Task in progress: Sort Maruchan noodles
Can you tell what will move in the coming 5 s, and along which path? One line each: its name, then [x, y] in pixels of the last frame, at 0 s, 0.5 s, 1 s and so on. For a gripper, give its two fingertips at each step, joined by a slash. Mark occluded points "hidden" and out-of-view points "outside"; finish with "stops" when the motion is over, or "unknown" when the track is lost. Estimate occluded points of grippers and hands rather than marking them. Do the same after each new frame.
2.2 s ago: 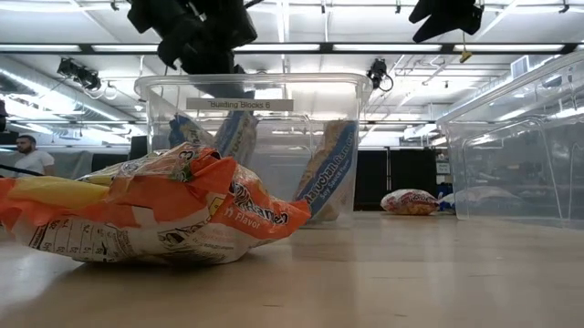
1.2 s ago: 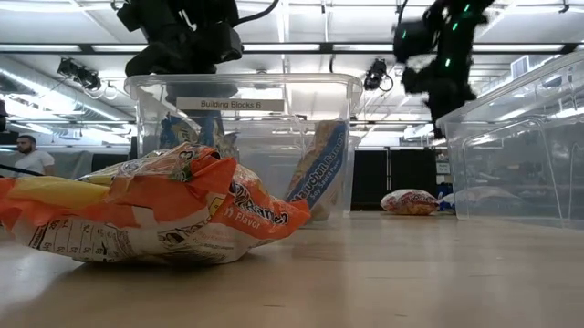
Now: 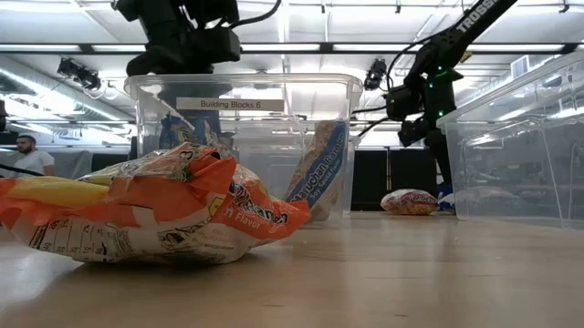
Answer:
clear plastic bin with label: [244, 150] [244, 150] [244, 150] [244, 150] [244, 150] [244, 150] [244, 150] [244, 150] [249, 150] [261, 150] [269, 151]
blue ramen packet: [183, 165] [183, 165] [183, 165] [183, 165] [183, 165] [183, 165] [183, 165] [183, 165] [188, 165] [198, 165] [207, 166]
blue ramen packet: [215, 164] [215, 164] [215, 164] [215, 164] [215, 164] [215, 164] [215, 164] [215, 164] [221, 164] [229, 164] [237, 165]
blue ramen packet: [318, 172] [318, 172] [318, 172] [318, 172] [318, 172] [318, 172] [318, 172] [318, 172] [323, 172] [332, 172] [340, 173]
blue ramen packet: [480, 200] [480, 200] [481, 200] [453, 151] [417, 91] [381, 31] [332, 69] [282, 107] [262, 129] [263, 146] [268, 164]
robot's left gripper: [217, 135]/[209, 134] [222, 102]/[216, 100] [224, 75]/[221, 69] [223, 54]/[222, 47] [207, 47]/[206, 39] [151, 46]/[147, 36] [124, 103]/[116, 95] [135, 129]/[126, 124] [158, 124]/[150, 119] [172, 121]/[167, 117] [181, 118]/[177, 114]
robot's right gripper: [449, 183]/[448, 184] [447, 192]/[446, 191] [449, 211]/[445, 208] [446, 205]/[446, 205] [421, 128]/[421, 128] [365, 10]/[365, 10] outside [245, 58]/[245, 58] [244, 95]/[244, 95] [249, 107]/[249, 108] [260, 97]/[265, 104]

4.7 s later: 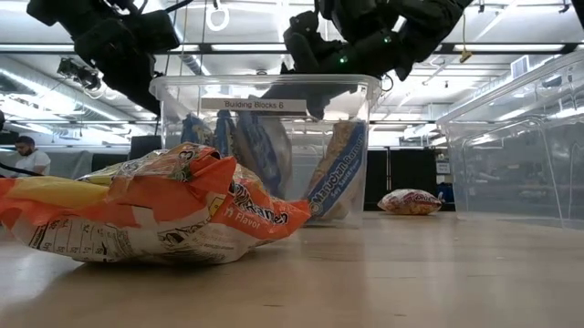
clear plastic bin with label: [266, 150] [272, 151] [298, 151] stops
blue ramen packet: [203, 166] [210, 167] [232, 167] stops
blue ramen packet: [233, 164] [240, 166] [263, 166] stops
blue ramen packet: [336, 172] [342, 173] [366, 174] stops
blue ramen packet: [263, 154] [272, 171] [299, 173] stops
red ramen packet: [410, 202] [410, 202] [410, 202] [410, 202] [410, 202] [403, 202] [393, 201] [381, 196] [375, 191] [389, 130] [456, 64]
robot's left gripper: [177, 120]/[172, 116] [179, 117]/[175, 113] [197, 106]/[193, 100] [181, 92]/[177, 86] [182, 91]/[180, 84] [186, 89]/[185, 83] [188, 91]/[188, 85] [188, 91]/[188, 86] [188, 91]/[188, 85] [183, 81]/[182, 71] [184, 70]/[183, 61]
robot's right gripper: [250, 112]/[253, 115] [276, 75]/[281, 86] [365, 55]/[374, 65] [411, 138]/[433, 144] [419, 178]/[444, 192] [401, 190]/[427, 212] [394, 194]/[416, 212] [392, 184]/[404, 193] [390, 176]/[394, 180] [396, 105]/[399, 106] [481, 30]/[480, 33]

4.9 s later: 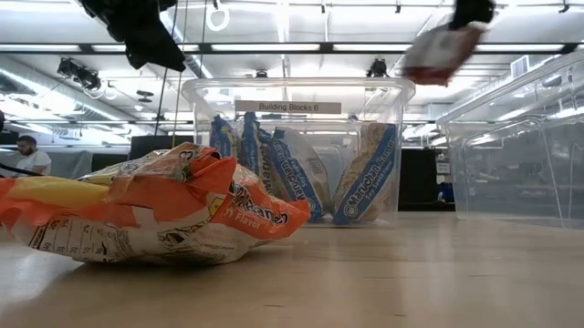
red ramen packet: [442, 54] [515, 107] [523, 156] [521, 181] [516, 183] [512, 185] stops
robot's left gripper: [183, 69]/[182, 60] [177, 66]/[175, 56] [171, 54]/[169, 40] [173, 55]/[172, 41] [176, 57]/[176, 44] [150, 85]/[149, 75] [105, 146]/[103, 136] [114, 182]/[109, 182] [102, 209]/[104, 210] [113, 210]/[114, 210] [138, 99]/[138, 99]
robot's right gripper: [453, 31]/[453, 34] [519, 77]/[515, 79] [535, 144]/[529, 145] [525, 150]/[514, 151] [517, 149]/[502, 149] [515, 124]/[502, 125] [452, 40]/[450, 43] [422, 20]/[423, 23] [421, 20]/[424, 24] [422, 18]/[424, 23] [393, 13]/[393, 15]

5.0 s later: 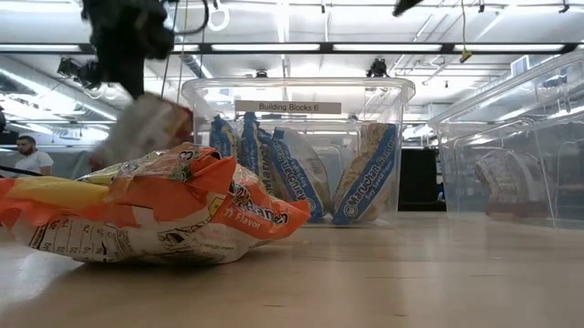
red ramen packet: [143, 138] [180, 42] [189, 31] [198, 20] [235, 16] [272, 12] [391, 15] [512, 51] [533, 123] [529, 161] [529, 166]
robot's left gripper: [138, 99]/[138, 99] [168, 0]/[168, 0] outside outside outside outside outside outside [123, 63]/[121, 30] [96, 113]/[105, 93] [80, 154]/[82, 145]
robot's right gripper: [393, 13]/[393, 15] outside outside outside outside outside outside [506, 12]/[506, 13] [525, 95]/[524, 95] [520, 122]/[518, 123] [519, 93]/[511, 99]

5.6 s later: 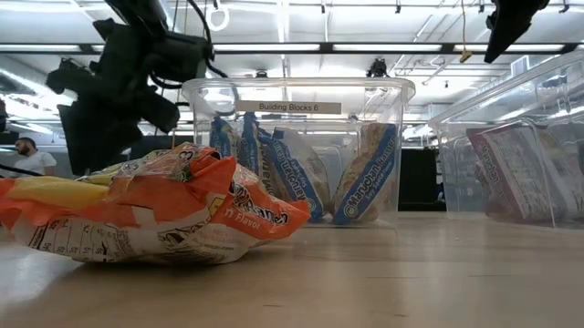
red and yellow ramen packet: hidden hidden hidden hidden hidden [177, 46] [275, 7] [296, 8] [331, 7] [366, 6] [417, 31]
robot's left gripper: [93, 182]/[75, 174] [102, 198]/[85, 183] [68, 211]/[53, 198] [55, 201]/[54, 200] [97, 98]/[97, 97] [181, 8]/[181, 8] outside outside outside outside outside
robot's right gripper: [492, 53]/[488, 62] [495, 52]/[492, 62] [494, 53]/[491, 62] [473, 53]/[472, 59] [421, 17]/[424, 28] outside outside outside outside outside outside

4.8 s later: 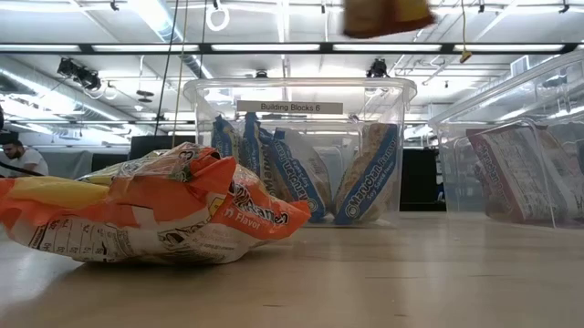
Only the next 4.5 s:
red ramen packet: [529, 172] [528, 172] [527, 172] [516, 174] stops
red and yellow ramen packet: [387, 5] [463, 69] [538, 133] [536, 165] [542, 172] stops
robot's left gripper: outside outside outside outside outside [137, 90]/[153, 88] [130, 174]/[148, 174] [124, 198]/[136, 199] [132, 185]/[143, 187] [116, 187]/[132, 191]
robot's right gripper: outside [512, 8]/[512, 8] [514, 94]/[513, 94] [509, 115]/[498, 117] [499, 78]/[487, 84] outside outside/[389, 10] [354, 8]/[359, 17] [354, 22]/[357, 29] [356, 34]/[360, 39]

